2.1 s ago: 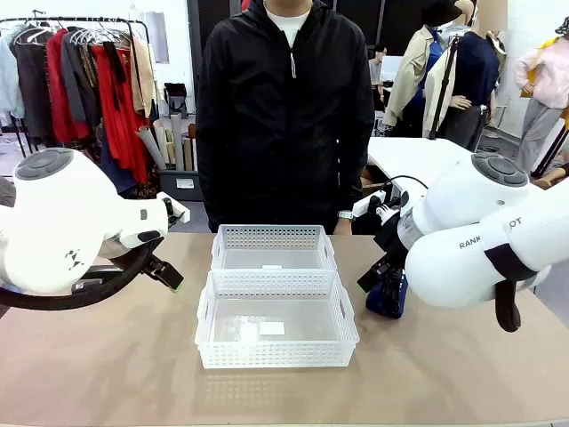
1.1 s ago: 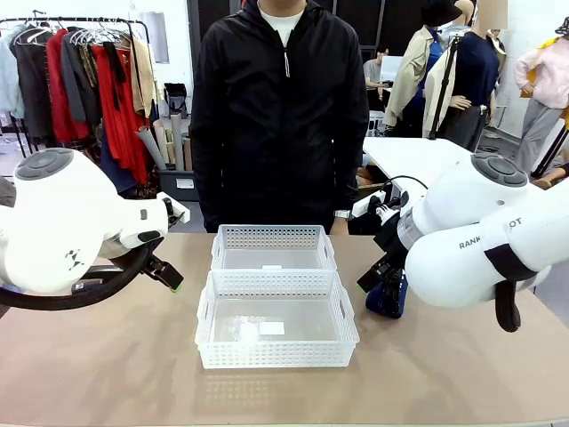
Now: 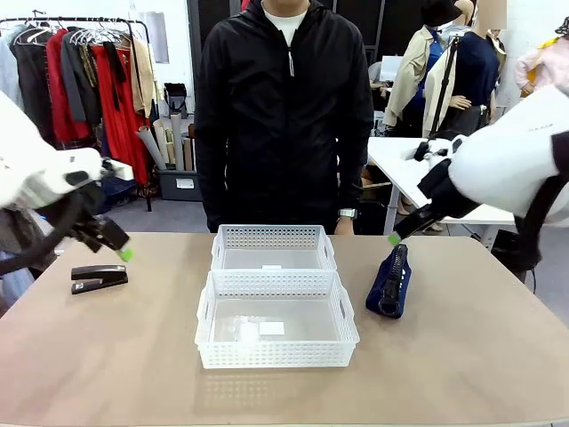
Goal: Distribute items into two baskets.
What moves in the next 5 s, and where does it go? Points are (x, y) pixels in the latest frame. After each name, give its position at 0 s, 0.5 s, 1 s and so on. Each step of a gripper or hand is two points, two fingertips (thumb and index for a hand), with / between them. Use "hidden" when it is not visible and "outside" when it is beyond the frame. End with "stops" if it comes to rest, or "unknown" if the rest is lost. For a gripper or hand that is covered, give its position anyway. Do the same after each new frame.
hand on the right: (335, 245)/(340, 254) (337, 245)/(342, 254) (338, 245)/(343, 254) (336, 239)/(340, 249) (327, 209)/(325, 221) (330, 205)/(335, 218) (336, 209)/(352, 223) (341, 213)/(370, 228) stops
robot's left gripper: (128, 257)/(99, 248) (61, 228)/(29, 224) (30, 215)/outside (9, 199)/outside (5, 198)/outside stops
robot's right gripper: (417, 229)/(391, 241) (456, 216)/(434, 217) (502, 220)/(487, 214) (514, 223)/(502, 215) (523, 224)/(515, 218) (527, 225)/(518, 220) (527, 225)/(518, 220) (527, 225)/(518, 220) (527, 225)/(518, 220) (516, 229)/(505, 225) (469, 234)/(444, 226)

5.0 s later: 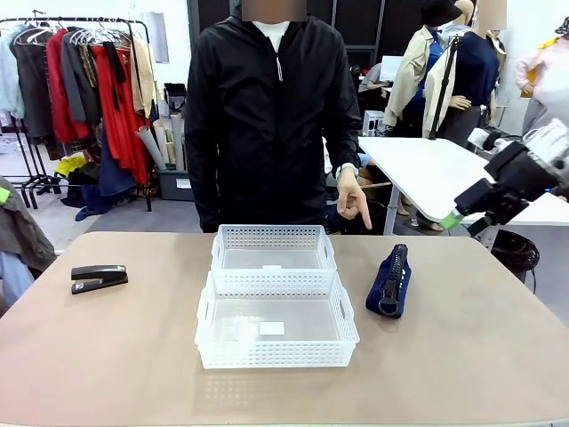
hand on the right: (340, 212)/(370, 229) (344, 213)/(373, 230) (345, 213)/(373, 232) (345, 214)/(374, 233) (346, 214)/(375, 233) (347, 215)/(376, 234) (348, 215)/(376, 234) (349, 217)/(376, 234) (350, 217)/(376, 235) (338, 222)/(353, 235) (333, 234)/(337, 241)
robot's right gripper: (469, 234)/(444, 226) (444, 240)/(409, 228) (437, 249)/(398, 235) (427, 262)/(389, 248) (423, 275)/(385, 264) (419, 282)/(381, 270) (418, 282)/(381, 270) (418, 282)/(381, 270) (411, 284)/(386, 276) (400, 284)/(394, 282) (398, 284)/(395, 283)

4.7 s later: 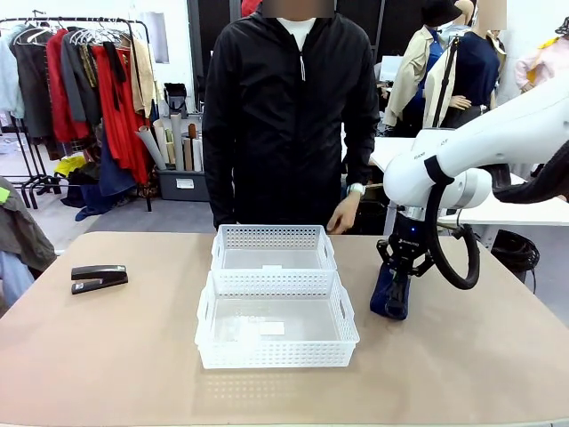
navy blue zippered pouch: (391, 285) (391, 285) (394, 284) (413, 263) (440, 227) (455, 204) (461, 195) stops
hand on the left: outside outside outside outside outside outside (247, 241)/(242, 251) (261, 217)/(260, 225) (279, 187)/(281, 194) (294, 184)/(283, 194) (295, 212)/(274, 228)
hand on the right: (328, 230)/(333, 235) (336, 236)/(341, 246) (338, 239)/(344, 250) (337, 239)/(342, 250) (336, 239)/(341, 250) (334, 239)/(340, 250) (333, 239)/(338, 250) (333, 239)/(339, 250) (335, 239)/(340, 250) (339, 239)/(345, 250) (345, 240)/(351, 250)
robot's right gripper: (398, 285)/(395, 284) (398, 284)/(395, 283) (398, 284)/(395, 283) (414, 265)/(412, 265) (443, 232)/(441, 232) (462, 201)/(460, 202) (466, 196)/(465, 197) stops

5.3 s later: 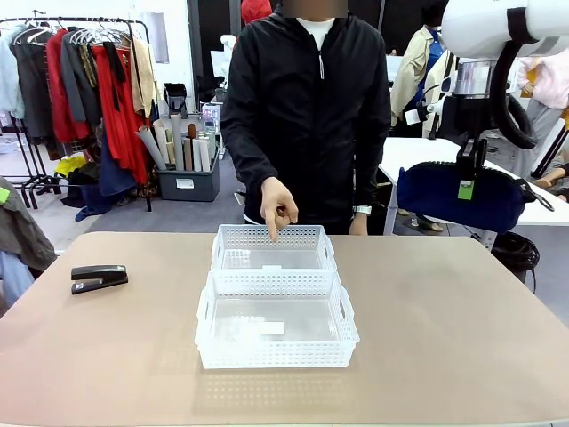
navy blue zippered pouch: (461, 196) (461, 196) (461, 196) (463, 213) (466, 232) (466, 252) (453, 267) (430, 276) (408, 286) (419, 284) (449, 274)
hand on the left: (294, 222)/(274, 240) (296, 217)/(276, 236) (294, 216)/(275, 235) (292, 218)/(274, 237) (290, 220)/(274, 238) (288, 220)/(273, 238) (288, 220)/(273, 239) (287, 222)/(271, 240) (285, 223)/(270, 241) (301, 199)/(288, 207) (329, 158)/(318, 149)
hand on the right: (349, 240)/(355, 251) (357, 241)/(362, 252) (354, 241)/(359, 252) (346, 242)/(352, 253) (340, 243)/(346, 254) (339, 243)/(345, 254) (339, 243)/(344, 254) (339, 243)/(344, 254) (338, 243)/(344, 254) (343, 243)/(348, 254) (350, 243)/(356, 254)
robot's right gripper: (465, 197)/(464, 198) (465, 197)/(464, 198) (465, 198)/(464, 199) (468, 204)/(467, 205) (470, 230)/(470, 232) (471, 253)/(471, 254) (460, 268)/(461, 270) (435, 277)/(436, 279) (414, 287)/(415, 289) (394, 291)/(395, 293) (392, 291)/(393, 293)

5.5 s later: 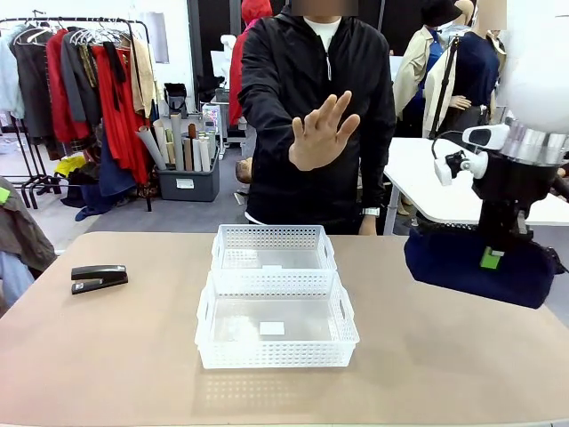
navy blue zippered pouch: (480, 265) (480, 268) (480, 268) (480, 268) (480, 268) (480, 268) (455, 261) (423, 252) (391, 243) (357, 235) (325, 235)
hand on the left: (357, 117)/(349, 92) (350, 119)/(340, 97) (334, 131)/(324, 108) (292, 166)/(282, 171) (293, 197)/(276, 224) (296, 196)/(279, 221) (293, 197)/(277, 221) (289, 198)/(274, 222) (285, 199)/(270, 223) (280, 199)/(265, 224) (281, 199)/(265, 224)
hand on the right: (358, 243)/(364, 254) (357, 246)/(363, 255) (348, 247)/(353, 257) (337, 247)/(343, 257) (336, 246)/(341, 255) (346, 246)/(352, 255) (342, 246)/(347, 256) (333, 247)/(338, 257) (326, 248)/(332, 258) outside outside
robot's right gripper: (484, 265)/(485, 267) (484, 267)/(486, 270) (485, 267)/(486, 269) (485, 267)/(486, 269) (485, 267)/(486, 269) (485, 267)/(486, 269) (479, 266)/(480, 268) (440, 250)/(441, 252) (400, 245)/(401, 247) (364, 235)/(365, 236) (333, 235)/(334, 236)

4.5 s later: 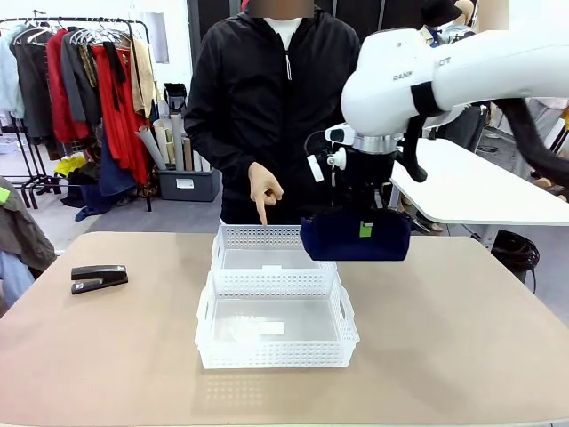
navy blue zippered pouch: (357, 235) (325, 235) (301, 233) (289, 232) (280, 236) (276, 247) (276, 250) (276, 253) stops
hand on the left: (280, 199)/(265, 224) (281, 199)/(265, 224) (281, 198)/(264, 222) (278, 198)/(263, 217) (257, 205)/(255, 218) (207, 234)/(200, 243) (211, 237)/(204, 246) (214, 240)/(208, 249) (217, 243)/(211, 252) stops
robot's right gripper: (364, 235)/(365, 236) (333, 235)/(334, 236) (308, 232)/(309, 234) (296, 229)/(296, 230) (286, 234)/(286, 235) (281, 245)/(281, 247) (281, 254)/(281, 255) (281, 254)/(281, 257) (282, 249)/(281, 260) (282, 224)/(281, 243) (282, 222)/(279, 242)

